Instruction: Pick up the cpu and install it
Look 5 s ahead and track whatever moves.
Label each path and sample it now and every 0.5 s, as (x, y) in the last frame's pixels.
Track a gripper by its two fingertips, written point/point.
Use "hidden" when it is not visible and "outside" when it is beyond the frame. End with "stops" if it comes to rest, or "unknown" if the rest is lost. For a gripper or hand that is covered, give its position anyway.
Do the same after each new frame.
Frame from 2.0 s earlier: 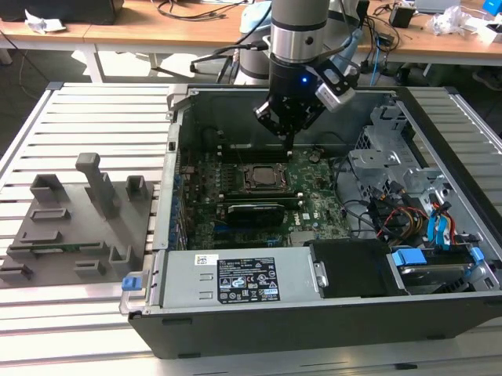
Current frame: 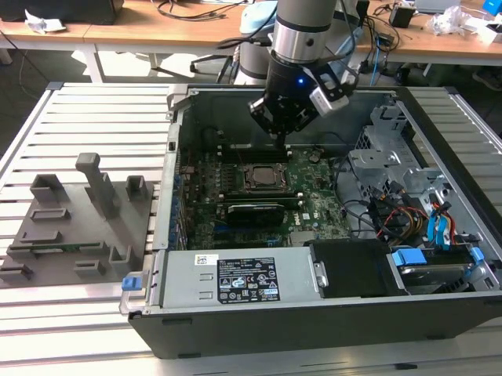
gripper: (278, 148)/(277, 148) (277, 148)/(277, 148) (277, 148)/(277, 148) (275, 148)/(274, 148) (271, 148)/(270, 148) (266, 148)/(266, 148) (263, 148)/(263, 148) (262, 148)/(262, 148) (260, 148)/(260, 148) stops

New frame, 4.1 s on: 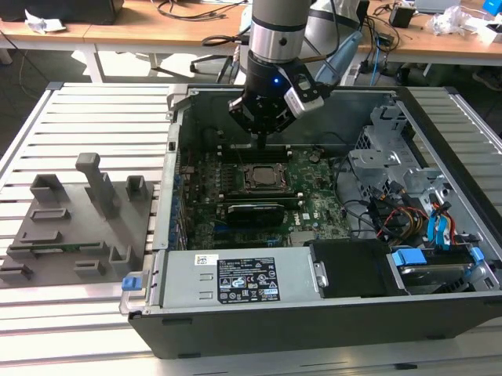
gripper: (260, 148)/(260, 148) (259, 148)/(259, 148) (257, 148)/(257, 148) (251, 148)/(251, 148) (247, 148)/(247, 148) (244, 148)/(243, 148) (241, 148)/(241, 148) (238, 148)/(238, 148) (235, 148)/(234, 148) (232, 148)/(232, 148) (228, 148)/(228, 148)

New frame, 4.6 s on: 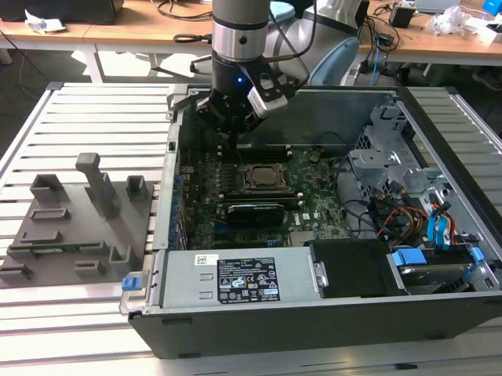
metal CPU socket lever: (238, 154) (238, 154) (238, 154) (238, 154) (238, 154) (240, 154) (243, 154) (253, 156) (260, 157) stops
gripper: (231, 148)/(231, 148) (227, 148)/(227, 148) (226, 144)/(226, 144) (226, 144)/(226, 144) (226, 145)/(226, 145) (229, 145)/(229, 145) (238, 145)/(238, 145) (243, 145)/(243, 145) (247, 145)/(246, 145) stops

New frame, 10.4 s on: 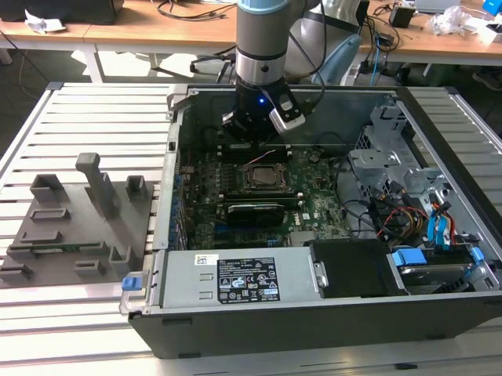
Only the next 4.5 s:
gripper: (253, 154)/(253, 154) (254, 156)/(253, 156) (255, 157)/(255, 157) (257, 159)/(257, 159) (259, 160)/(258, 160) (264, 161)/(263, 161) (267, 162)/(267, 162) (270, 163)/(269, 163) stops

